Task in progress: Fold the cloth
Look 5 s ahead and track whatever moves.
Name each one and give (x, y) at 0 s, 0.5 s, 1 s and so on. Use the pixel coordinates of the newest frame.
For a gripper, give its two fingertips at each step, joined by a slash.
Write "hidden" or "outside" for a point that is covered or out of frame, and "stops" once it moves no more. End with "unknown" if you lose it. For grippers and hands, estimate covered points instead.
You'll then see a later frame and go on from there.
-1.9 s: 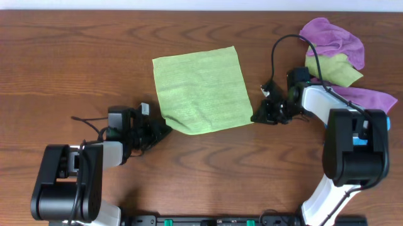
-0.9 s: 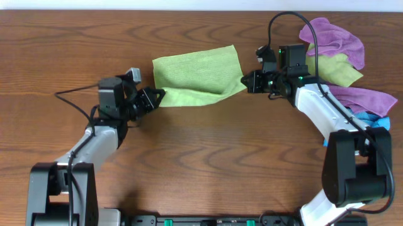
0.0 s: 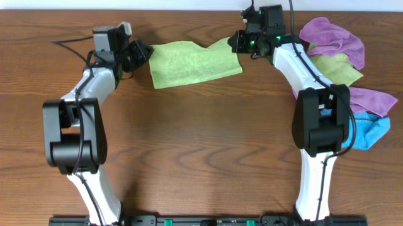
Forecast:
robot's left gripper: (151, 48)/(152, 48) (156, 62)/(157, 61) (158, 74)/(158, 74) (158, 77)/(159, 76) (149, 75)/(168, 67) (168, 44)/(168, 44) (172, 51)/(172, 51) (166, 55)/(166, 55) (166, 56)/(167, 56) (166, 59)/(166, 59) (170, 64)/(170, 64)
robot's right gripper: (229, 41)/(229, 41) (232, 52)/(232, 52) (242, 61)/(242, 61) (239, 63)/(243, 64) (236, 62)/(246, 64) (235, 51)/(235, 51) (226, 51)/(226, 51) (232, 51)/(232, 51) (231, 63)/(231, 63) (234, 71)/(234, 71) (235, 68)/(235, 68)

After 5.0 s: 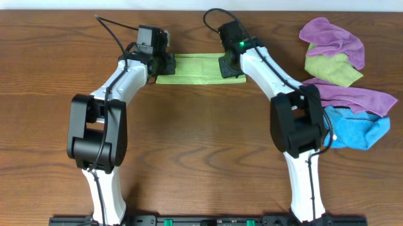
robot's left gripper: (170, 64)/(170, 64) (170, 71)/(170, 71) (169, 70)/(170, 70) (169, 70)/(170, 70) (169, 70)/(170, 70) (169, 70)/(169, 70) (169, 70)/(169, 70) (172, 72)/(172, 72) (190, 79)/(190, 79) (192, 78)/(192, 78) (143, 42)/(143, 42)
robot's right gripper: (235, 68)/(235, 68) (256, 51)/(256, 51) (238, 64)/(252, 69) (252, 62)/(263, 69) (241, 63)/(250, 73) (231, 66)/(237, 74) (235, 70)/(235, 70) (236, 61)/(236, 61) (222, 71)/(222, 71) (216, 75)/(216, 75) (217, 70)/(217, 70)

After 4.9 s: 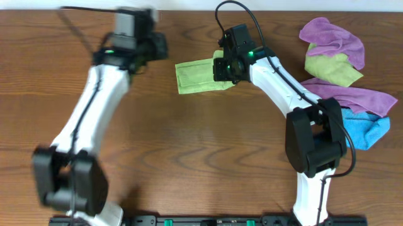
robot's left gripper: (160, 41)/(161, 41) (116, 54)/(117, 54) (117, 54)/(117, 54) (117, 54)/(118, 54) (114, 59)/(121, 57) (161, 78)/(178, 75) (166, 78)/(181, 72) (168, 81)/(182, 74) (178, 83)/(190, 74) stops
robot's right gripper: (218, 73)/(218, 73) (202, 70)/(202, 70) (195, 77)/(195, 77) (175, 86)/(194, 77) (177, 83)/(198, 76) (246, 45)/(275, 41) (251, 51)/(279, 45) (251, 52)/(278, 47) (249, 53)/(275, 48) (237, 71)/(237, 71) (220, 70)/(220, 70)

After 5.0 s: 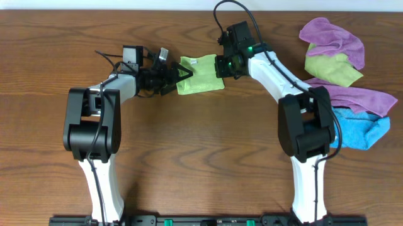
light green cloth: (200, 75) (200, 75) (200, 75) (199, 76) (190, 74) (155, 58) (119, 43) (99, 36) (100, 41) (98, 48) (98, 48)
robot's left gripper: (181, 84)/(192, 74) (181, 84)/(192, 75) (181, 84)/(192, 75) (183, 84)/(194, 76) (187, 86)/(187, 86) (133, 30)/(134, 30) (93, 27)/(93, 27) (96, 36)/(97, 36) (95, 53)/(102, 32) (100, 72)/(106, 48) (72, 40)/(91, 21)
robot's right gripper: (220, 70)/(220, 70) (221, 70)/(221, 70) (223, 71)/(223, 71) (217, 74)/(217, 74) (217, 77)/(217, 77) (230, 77)/(230, 77) stops

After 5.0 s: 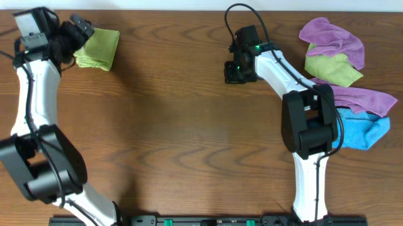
robot's left gripper: (72, 40)/(91, 21) (93, 54)/(93, 53) (106, 38)/(113, 37) (92, 43)/(127, 42) (93, 73)/(134, 76) (86, 106)/(125, 105) (86, 107)/(125, 106) (85, 109)/(124, 108) (56, 137)/(101, 132) (79, 129)/(118, 127) (87, 132)/(123, 132)
robot's right gripper: (230, 80)/(230, 80) (229, 80)/(229, 80) (222, 78)/(236, 78) (237, 60)/(265, 57) (289, 36)/(325, 34) (284, 93)/(320, 91) stops

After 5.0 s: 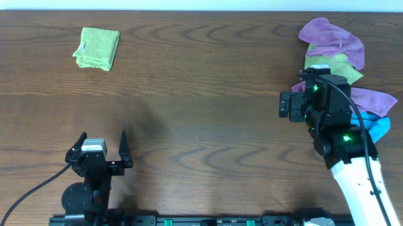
robot's left gripper: (87, 132)/(123, 132) (95, 135)/(128, 135) stops
robot's right gripper: (284, 94)/(321, 93) (284, 94)/(321, 93) (284, 94)/(321, 93) (284, 94)/(321, 93) (284, 94)/(321, 93) (289, 96)/(327, 95) (313, 119)/(359, 120) (295, 130)/(334, 129) (292, 133)/(330, 133) (289, 135)/(325, 134) (290, 136)/(326, 135)

